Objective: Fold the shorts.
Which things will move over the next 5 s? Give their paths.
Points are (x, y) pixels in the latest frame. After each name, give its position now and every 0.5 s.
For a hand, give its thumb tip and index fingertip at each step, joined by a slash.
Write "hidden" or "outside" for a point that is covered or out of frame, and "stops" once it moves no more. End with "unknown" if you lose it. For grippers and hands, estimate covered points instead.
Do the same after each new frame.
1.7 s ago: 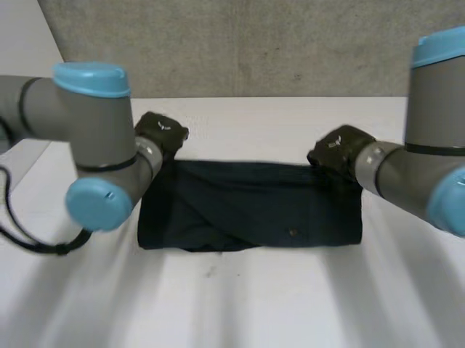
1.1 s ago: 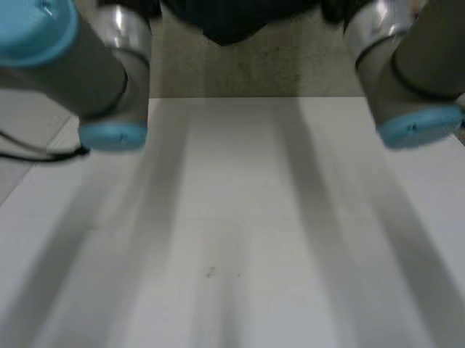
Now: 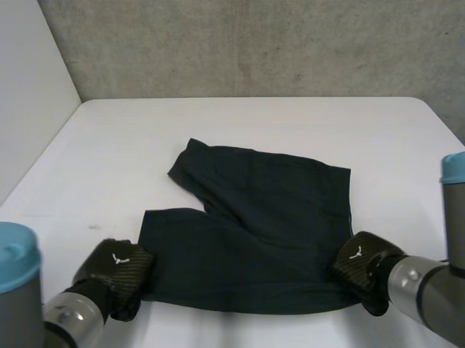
dark shorts: (252, 235) (258, 215) (272, 98) (276, 116) (270, 166) (264, 216) (259, 256) (257, 253) (257, 256) (258, 258) (258, 260)
left robot hand: (142, 291)/(154, 267) (141, 231)/(157, 204) (177, 59)/(181, 40) (174, 129)/(181, 112) (173, 152)/(181, 128) (172, 175)/(180, 143) (171, 184)/(181, 149) (175, 137)/(183, 118) (203, 137)/(212, 125) (180, 184)/(189, 153) (176, 216)/(184, 185)
right robot hand: (350, 291)/(333, 273) (357, 232)/(343, 213) outside (323, 146)/(314, 129) (338, 199)/(327, 182) (353, 252)/(339, 235) (365, 295)/(349, 277) (362, 295)/(346, 278) (361, 302)/(345, 285) (360, 307)/(345, 288) (359, 310)/(344, 291)

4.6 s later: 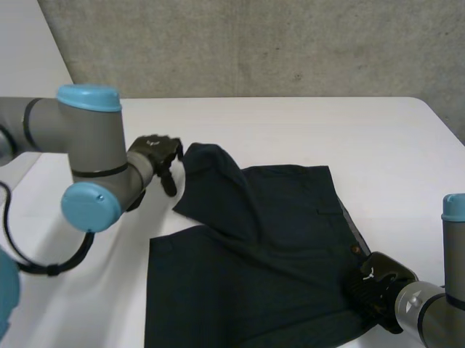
dark shorts: (258, 259) (258, 260) (258, 260) (258, 260) (258, 260) (258, 260) (257, 260) (256, 259) (255, 258) (250, 251) (254, 239)
left robot hand: (172, 194)/(181, 159) (177, 222)/(185, 191) (175, 216)/(182, 196) (172, 218)/(180, 199) (169, 222)/(179, 200) (165, 220)/(175, 200) (160, 210)/(168, 196) (154, 216)/(163, 193) (146, 235)/(160, 191) (155, 260)/(167, 206) (181, 297)/(196, 269)
right robot hand: (360, 307)/(344, 289) (359, 310)/(344, 291) (359, 311)/(344, 292) (359, 311)/(344, 292) (359, 311)/(344, 292) (359, 311)/(343, 292) (358, 312)/(343, 293) (357, 308)/(342, 289) (356, 303)/(341, 284) (353, 262)/(337, 240) (358, 234)/(344, 210)

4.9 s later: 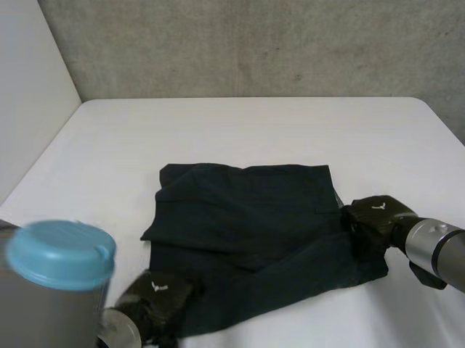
dark shorts: (252, 244) (260, 216) (258, 200) (254, 204) (253, 204) (251, 204) (261, 204) (274, 204) (282, 205) (270, 211) (258, 218)
left robot hand: (182, 319)/(198, 290) (179, 209)/(189, 186) (191, 168)/(198, 138) (186, 199)/(198, 154) (179, 195)/(190, 162) (173, 191)/(181, 171) (171, 189)/(181, 158) (169, 188)/(183, 139) (171, 190)/(187, 129) (183, 201)/(196, 150) (194, 212)/(206, 171)
right robot hand: (357, 243)/(343, 219) (360, 197)/(347, 174) (318, 158)/(305, 130) (333, 233)/(315, 189) (338, 233)/(321, 189) (343, 232)/(327, 190) (356, 221)/(340, 185) (372, 207)/(356, 177) (379, 196)/(363, 172) (347, 200)/(331, 176) (315, 203)/(299, 181)

